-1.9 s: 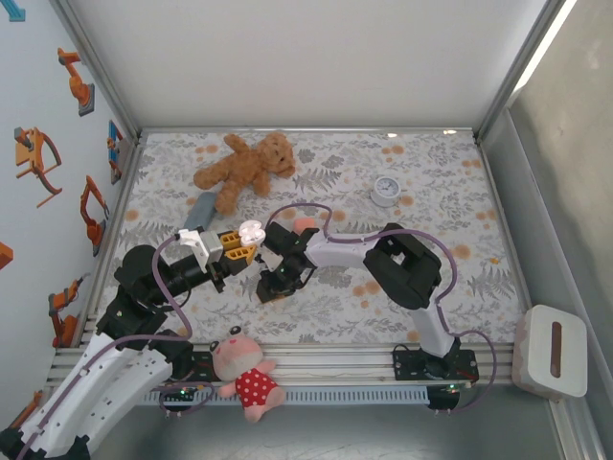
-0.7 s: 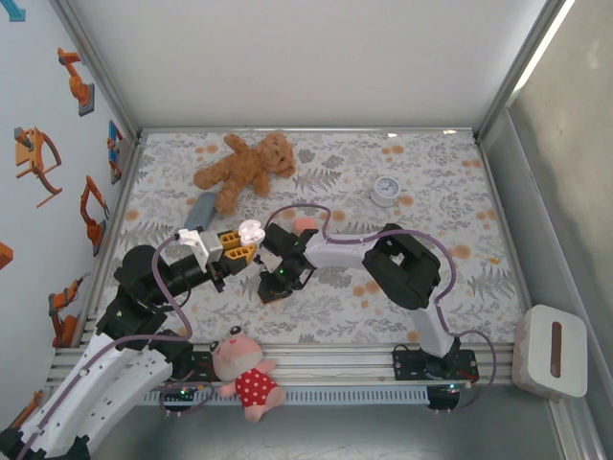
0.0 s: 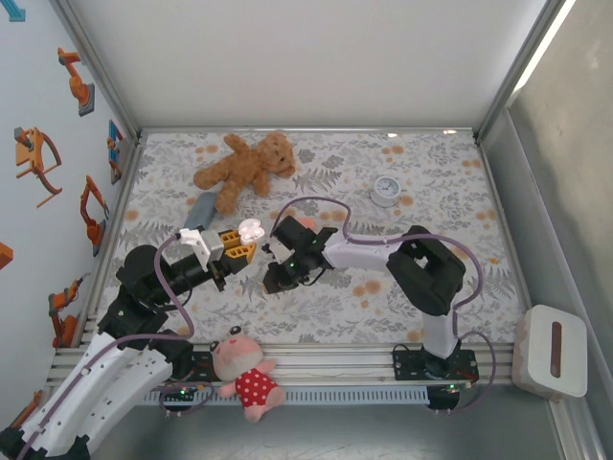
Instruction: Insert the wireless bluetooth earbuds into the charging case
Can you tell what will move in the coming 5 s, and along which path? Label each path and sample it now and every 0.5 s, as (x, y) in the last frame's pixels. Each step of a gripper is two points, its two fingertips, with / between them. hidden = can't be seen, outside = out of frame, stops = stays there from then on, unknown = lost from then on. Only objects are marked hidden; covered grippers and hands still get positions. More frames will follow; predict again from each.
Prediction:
white round charging case: (251, 232) (256, 225) (267, 215) (277, 206) stops
robot's left gripper: (250, 238)/(253, 244) (256, 232)/(259, 238) (267, 219)/(270, 225) (279, 215)/(282, 221) stops
robot's right gripper: (266, 291)/(269, 291) (290, 230)/(292, 230) (303, 191)/(305, 190) (288, 195)/(289, 193) (281, 203)/(282, 200) (279, 207)/(280, 204) (280, 207)/(281, 204) (280, 208)/(282, 205) (281, 209)/(284, 205) (281, 208)/(285, 203) (288, 198)/(299, 186)

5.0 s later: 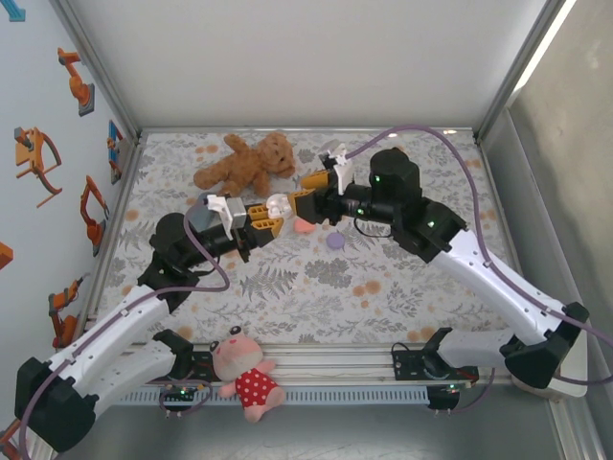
white round charging case: (278, 207) (271, 214) (261, 223) (253, 230) (253, 230) (255, 229) stops
white earbud: (274, 210) (267, 217) (257, 226) (249, 234) (249, 234) (251, 233) stops
robot's left gripper: (279, 215)/(281, 221) (270, 223)/(273, 229) (260, 230)/(263, 237) (253, 236)/(256, 243) stops
robot's right gripper: (289, 197)/(301, 185) (318, 201)/(352, 189) (321, 237)/(355, 233) (296, 277)/(328, 268) (282, 287)/(313, 275) (285, 293)/(314, 279) (291, 295)/(319, 280) (282, 287)/(309, 274) (286, 279)/(304, 274) (285, 282)/(298, 278) (286, 289)/(299, 285)

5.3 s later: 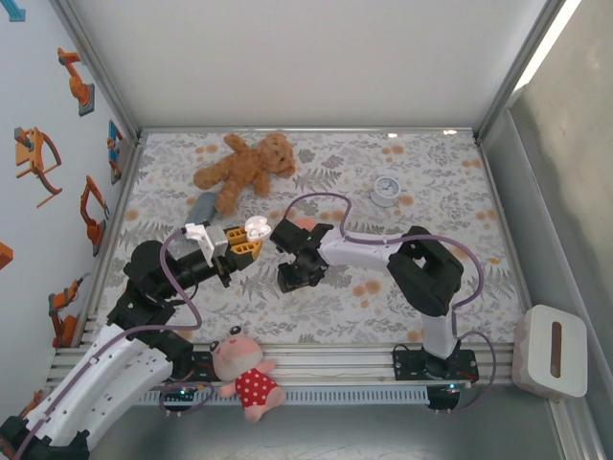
white round charging case: (258, 229) (258, 229) (258, 229) (258, 229) (258, 229) (262, 225) (277, 211) (287, 200) stops
white earbud: (254, 233) (254, 233) (254, 233) (254, 233) (254, 233) (258, 228) (274, 214) (283, 203) stops
robot's left gripper: (257, 235)/(260, 242) (256, 236)/(260, 242) (256, 236)/(260, 242) (257, 236)/(260, 242) (257, 236)/(260, 242) (261, 232)/(265, 238) (277, 219)/(280, 225) (287, 207)/(290, 213) stops
robot's right gripper: (286, 288)/(297, 285) (286, 289)/(297, 286) (288, 289)/(297, 286) (291, 288)/(297, 286) (290, 283)/(296, 280) (306, 242)/(313, 240) (312, 204)/(319, 201) (305, 187)/(312, 184) (291, 184)/(297, 181) (291, 187)/(297, 184) (290, 191)/(296, 188)

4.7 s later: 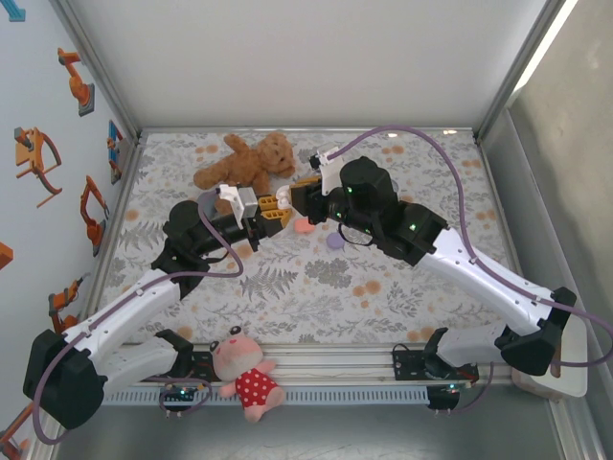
white round charging case: (288, 198) (288, 198) (287, 198) (285, 199) (283, 201) (283, 203) (283, 203) (283, 204) (283, 204) (284, 207) (284, 210)
robot's right gripper: (291, 189)/(297, 186) (290, 193)/(296, 190) (289, 197)/(300, 193) (294, 186)/(322, 173) (303, 193)/(328, 182) (284, 206)/(301, 195) (277, 207)/(289, 197) (276, 206)/(286, 197) (276, 204)/(286, 195) (280, 205)/(290, 195) (283, 208)/(294, 197)

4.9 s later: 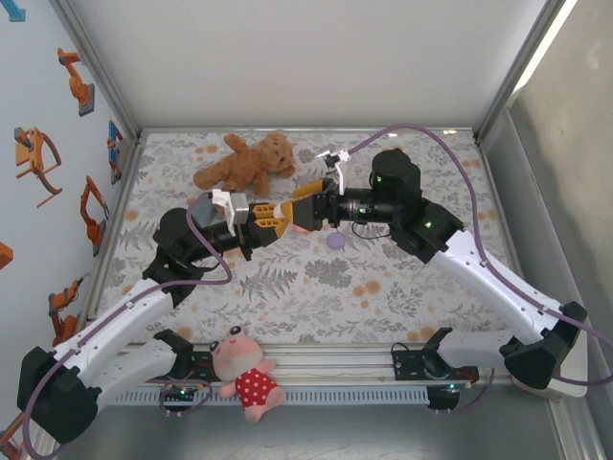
white round charging case: (284, 210) (281, 214) (274, 222) (266, 231) (262, 241) (283, 263) (297, 264) (312, 265) (325, 266) stops
robot's left gripper: (284, 215)/(286, 221) (281, 216)/(283, 223) (272, 227)/(275, 233) (263, 234)/(266, 239) (260, 246)/(263, 249) (280, 267)/(283, 269) (299, 269)/(303, 270) (317, 269)/(321, 269) (324, 270)/(329, 269) (316, 267)/(327, 266) (281, 228)/(299, 230)
robot's right gripper: (283, 208)/(293, 197) (295, 204)/(309, 193) (318, 204)/(339, 195) (338, 215)/(372, 207) (357, 231)/(389, 226) (360, 239)/(392, 236) (360, 244)/(392, 240) (378, 250)/(411, 247) (385, 253)/(419, 250) (381, 251)/(417, 247) (373, 227)/(413, 222)

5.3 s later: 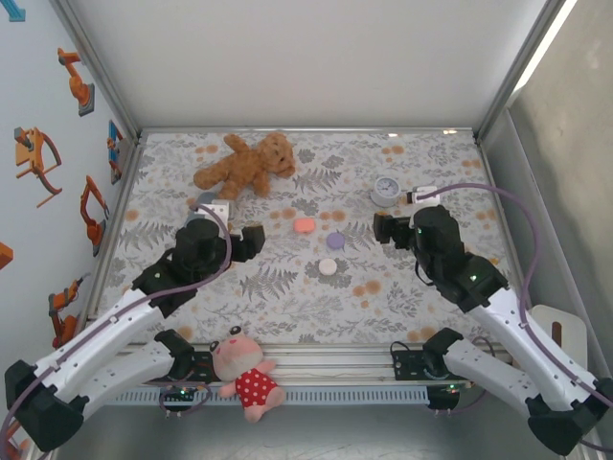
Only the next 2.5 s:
robot's left gripper: (232, 223)/(259, 227) (178, 228)/(216, 229) (155, 233)/(191, 228) (162, 229)/(197, 226) (172, 217)/(205, 217) (170, 212)/(202, 211)
robot's right gripper: (383, 214)/(422, 211) (413, 220)/(450, 224) (409, 220)/(442, 222) (415, 212)/(448, 217) stops

